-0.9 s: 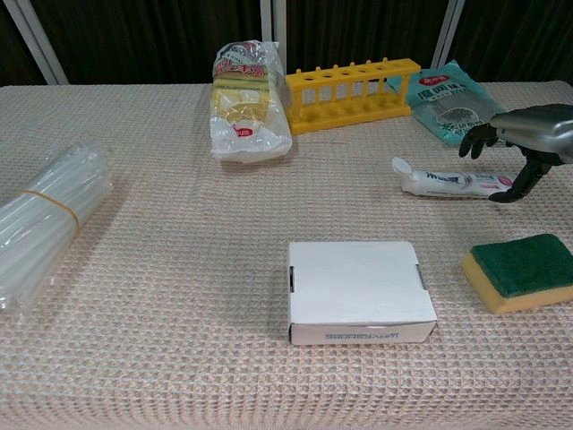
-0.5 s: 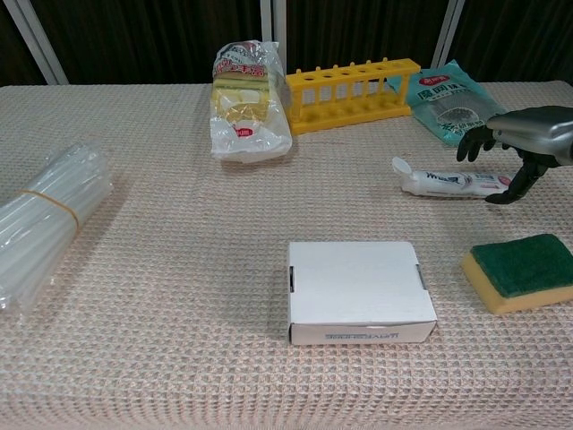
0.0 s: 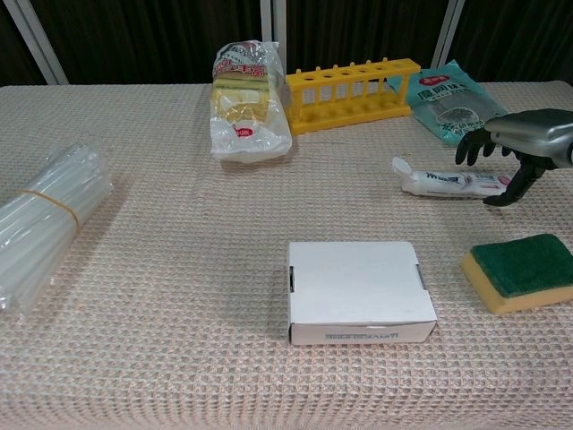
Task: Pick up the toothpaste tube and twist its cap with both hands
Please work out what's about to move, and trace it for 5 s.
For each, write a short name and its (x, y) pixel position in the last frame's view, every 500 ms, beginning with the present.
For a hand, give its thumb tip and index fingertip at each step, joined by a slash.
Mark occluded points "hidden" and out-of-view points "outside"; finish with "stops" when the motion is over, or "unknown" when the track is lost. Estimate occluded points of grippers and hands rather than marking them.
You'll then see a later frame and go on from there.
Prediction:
white toothpaste tube: (459, 184) (459, 184) (459, 183) (457, 182) (449, 174) (450, 137) (438, 73) (330, 86) (237, 96) (216, 95) (207, 89)
right robot hand: (484, 202)/(457, 163) (478, 197)/(459, 170) (473, 196)/(459, 172) (467, 193)/(457, 172) (462, 185)/(454, 163) (465, 149)/(460, 126) (450, 92)/(452, 65) (345, 109)/(348, 84) (255, 120)/(257, 95) (233, 119)/(236, 94) (223, 114)/(227, 88)

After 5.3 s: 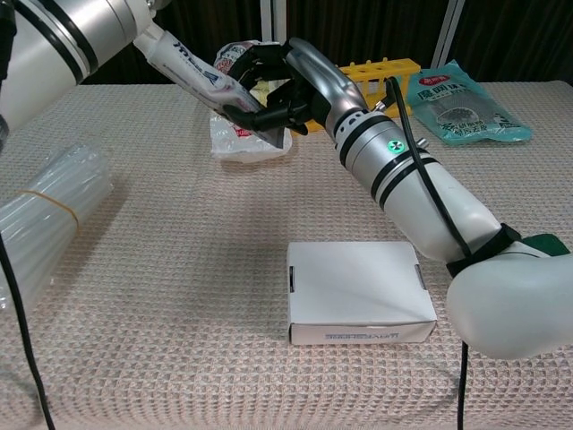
white toothpaste tube: (208, 83) (216, 75) (223, 65) (227, 56) (234, 58) (240, 61) (240, 66) (239, 71) (241, 77) (280, 74) (396, 89)
right robot hand: (224, 108)/(227, 82) (233, 102)/(237, 75) (241, 92)/(244, 66) (245, 82)/(248, 56) (244, 80)/(251, 53) (239, 76)/(252, 49) (236, 75)/(253, 47) (238, 85)/(251, 49) (242, 90)/(249, 50) (270, 81)/(284, 43) (388, 102)/(397, 58)

